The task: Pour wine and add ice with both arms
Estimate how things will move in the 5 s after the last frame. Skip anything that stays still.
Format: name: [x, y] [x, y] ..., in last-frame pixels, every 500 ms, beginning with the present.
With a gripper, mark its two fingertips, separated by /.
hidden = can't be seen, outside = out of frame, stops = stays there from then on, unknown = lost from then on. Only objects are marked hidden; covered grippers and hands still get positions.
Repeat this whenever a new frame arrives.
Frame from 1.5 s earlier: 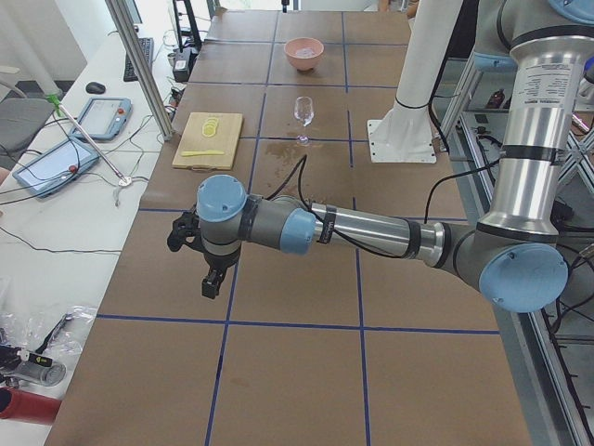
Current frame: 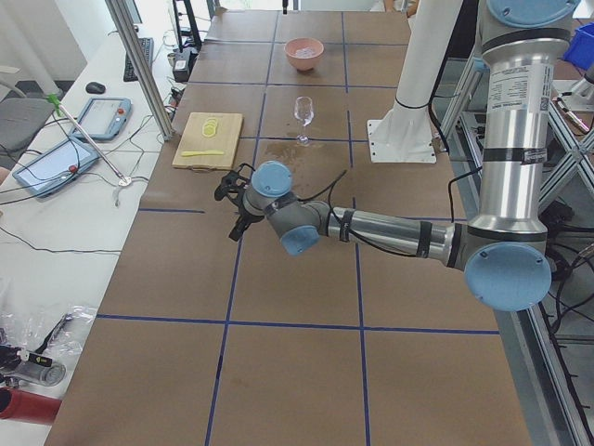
robot's left gripper: [238, 233]/[254, 210] [269, 206]/[282, 184] [291, 207]/[300, 186] [302, 208]/[310, 189] [308, 213]/[315, 194] [310, 219]/[318, 200] [311, 223]/[317, 203] [308, 225]/[314, 206] [305, 227]/[309, 206] stops

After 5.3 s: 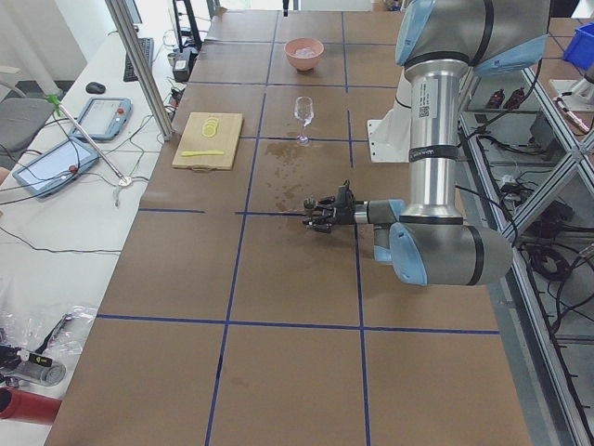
steel jigger: [309, 213] [309, 202] [308, 190] [308, 178] [308, 160] [308, 142] [303, 130] [298, 117] [295, 110] stops
robot's left gripper: [303, 223]/[307, 209] [303, 219]/[304, 213] [302, 204]/[304, 200] [302, 182]/[304, 178] [302, 167]/[304, 164] [302, 145]/[304, 143] [297, 129]/[299, 127] [291, 117]/[294, 116] [288, 111]/[290, 111] stops
robot's right gripper: [288, 19]/[289, 12] [288, 19]/[289, 12] [286, 17]/[287, 11] [279, 18]/[279, 12] [279, 23]/[279, 18] [279, 28]/[278, 22] [281, 32]/[280, 25] stops

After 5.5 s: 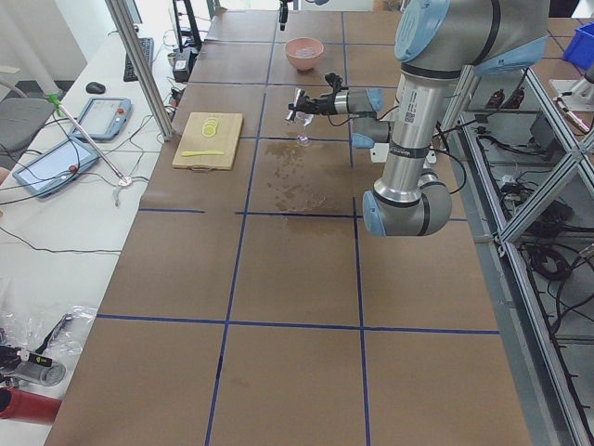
steel jigger: [295, 105] [295, 104] [294, 104] [295, 104] [296, 104] [296, 105] [295, 108] [290, 134] [284, 169] [284, 190] [284, 208]
robot's left gripper: [289, 108]/[291, 110] [288, 106]/[291, 109] [288, 105]/[290, 109] [288, 105]/[290, 109] [289, 107]/[291, 111] [289, 104]/[291, 108] [287, 104]/[289, 106] [286, 136]/[289, 135] [278, 173]/[280, 170] [279, 216]/[281, 212] [280, 229]/[283, 224]
robot's right gripper: [284, 32]/[283, 25] [284, 32]/[283, 25] [284, 32]/[283, 25] [284, 32]/[283, 25] [284, 32]/[283, 25] [284, 32]/[283, 25] [284, 33]/[283, 26] [286, 37]/[286, 30] [296, 42]/[295, 35] [301, 45]/[300, 39] [303, 48]/[301, 41]

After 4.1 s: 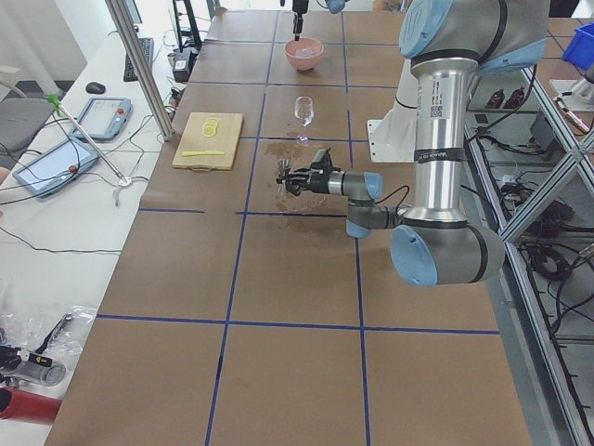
steel jigger: [283, 176] [284, 194] [285, 212] [286, 222] [288, 223] [290, 223] stops
robot's left gripper: [277, 181]/[279, 178] [280, 222]/[282, 217] [280, 229]/[282, 224] [282, 227]/[284, 223] [285, 228]/[287, 223] [286, 228]/[288, 223] [287, 228]/[290, 222] [287, 234]/[296, 215] [290, 235]/[300, 215] [300, 241]/[312, 221] [309, 247]/[321, 227]
robot's right gripper: [298, 43]/[297, 37] [302, 46]/[300, 39] [303, 48]/[301, 41] [303, 49]/[301, 41] [303, 49]/[301, 42] [304, 50]/[302, 43] [304, 50]/[302, 43] [305, 51]/[303, 44] [308, 55]/[307, 47] stops

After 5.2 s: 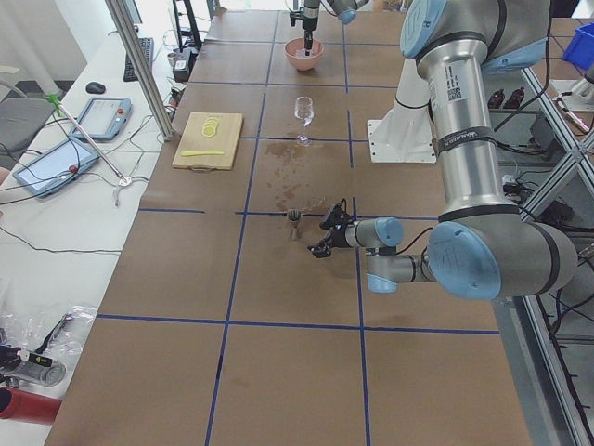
clear ice cube: [307, 53] [307, 52] [307, 51] [305, 45] [301, 44] [291, 47] [294, 59] [299, 73] [304, 86] [304, 94] [303, 100]
robot's left gripper: [309, 248]/[321, 229] [311, 251]/[323, 231] [317, 264]/[329, 244] [320, 277]/[334, 259] [321, 284]/[338, 266] [299, 292]/[316, 271] [269, 283]/[283, 259] [252, 257]/[264, 233] [248, 248]/[260, 224] stops
robot's right gripper: [309, 58]/[307, 51] [308, 57]/[308, 54] [308, 53]/[308, 51] [308, 48]/[307, 45] [299, 44]/[299, 42] [291, 49]/[291, 48] [297, 66]/[297, 64] [307, 84]/[308, 81] [306, 91]/[306, 88] [304, 96]/[304, 94] [302, 101]/[303, 95]

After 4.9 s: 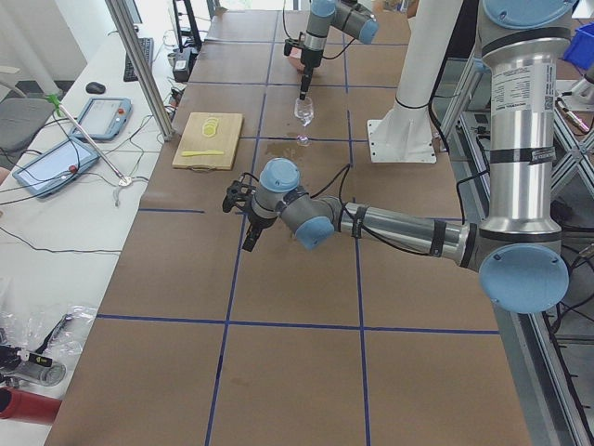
clear ice cube: [303, 99] [303, 107] [303, 115] stops
robot's left gripper: [247, 247]/[258, 222] [248, 246]/[259, 222] [242, 247]/[253, 222] [206, 249]/[222, 224] [208, 267]/[225, 238] [229, 282]/[244, 252] [237, 293]/[253, 263] [246, 293]/[261, 264] [250, 289]/[265, 259] [248, 292]/[263, 263] [248, 303]/[263, 274]
robot's right gripper: [302, 101]/[303, 96] [301, 95]/[303, 85] [288, 70]/[290, 61] [276, 37]/[275, 28] [277, 13]/[275, 4] [287, 5]/outside [289, 5]/outside [290, 7]/[289, 0] [293, 9]/[292, 2] stops

